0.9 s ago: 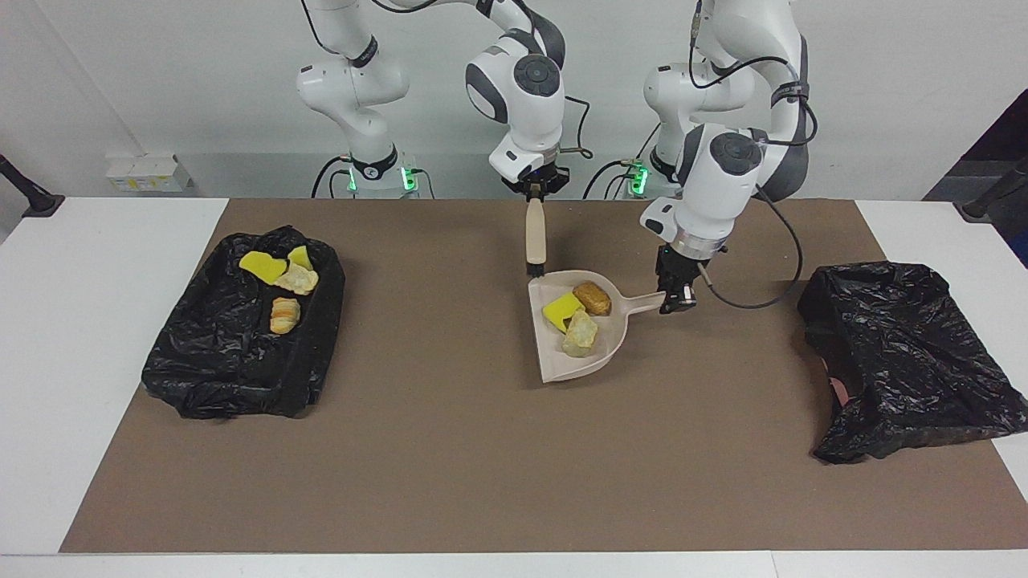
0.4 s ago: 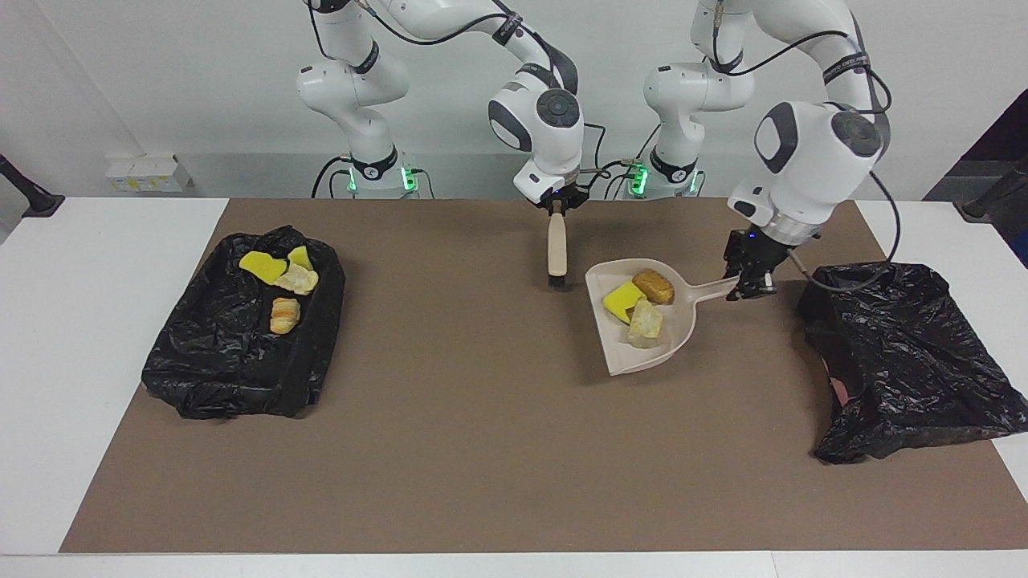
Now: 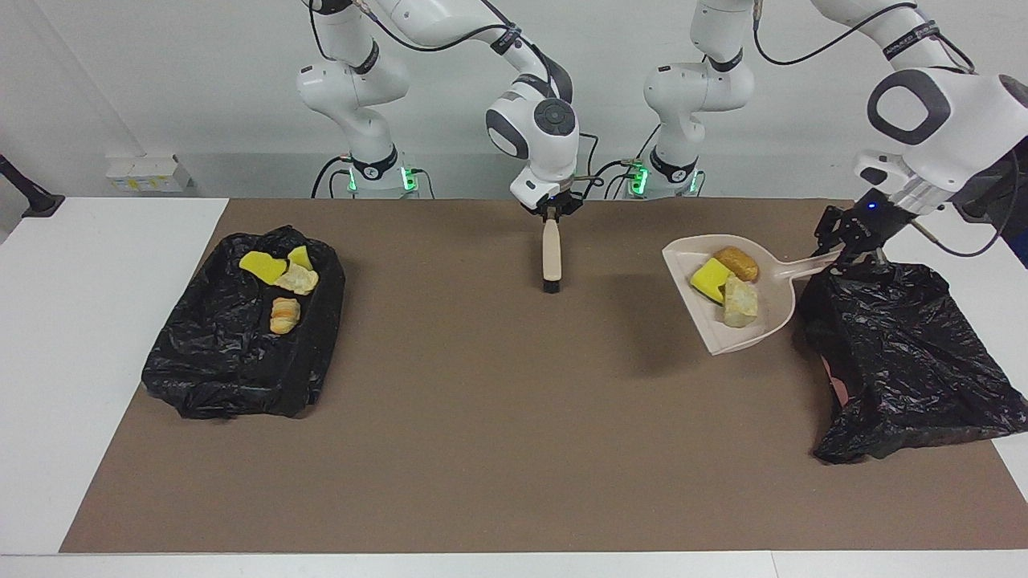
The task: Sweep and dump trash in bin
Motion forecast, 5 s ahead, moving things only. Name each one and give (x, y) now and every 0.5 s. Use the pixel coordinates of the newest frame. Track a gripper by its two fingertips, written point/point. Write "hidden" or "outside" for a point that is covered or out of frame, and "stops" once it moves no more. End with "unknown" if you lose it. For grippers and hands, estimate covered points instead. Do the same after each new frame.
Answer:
beige dustpan: (737, 291) (853, 284) (936, 287) (959, 293) (972, 294) (970, 291) (853, 337) (741, 380) (649, 400) (574, 400) (564, 401)
yellow sponge piece: (712, 279) (830, 272) (908, 275) (893, 288) (851, 298) stops
brown bread roll: (737, 263) (843, 254) (924, 253) (936, 259) (877, 286) (885, 291) stops
pale yellow food chunk: (740, 302) (866, 291) (950, 292) (935, 303) (887, 323) stops
robot's left gripper: (814, 263)/(824, 276) (916, 240)/(932, 250) (1019, 224)/outside outside outside outside (945, 256)/(964, 269) (778, 294)/(797, 302) (642, 317)/(659, 318) (558, 324)/(573, 325) (539, 330)/(563, 330)
robot's right gripper: (545, 220)/(555, 220) (537, 221)/(562, 221) (513, 245)/(554, 247) (407, 287)/(454, 290) (314, 257)/(367, 260) (262, 226)/(317, 230) (221, 202)/(279, 206) stops

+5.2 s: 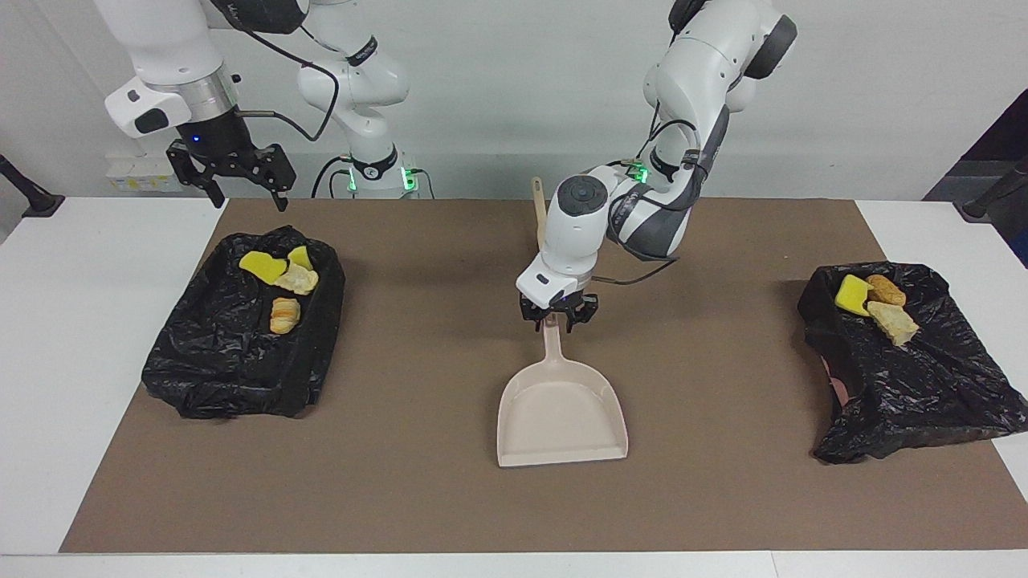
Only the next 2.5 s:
robot's left gripper: (540, 329)/(568, 330) (567, 305)/(614, 306) (654, 299)/(706, 299) (780, 218)/(839, 220) (807, 178)/(867, 180) (813, 178)/(873, 180)

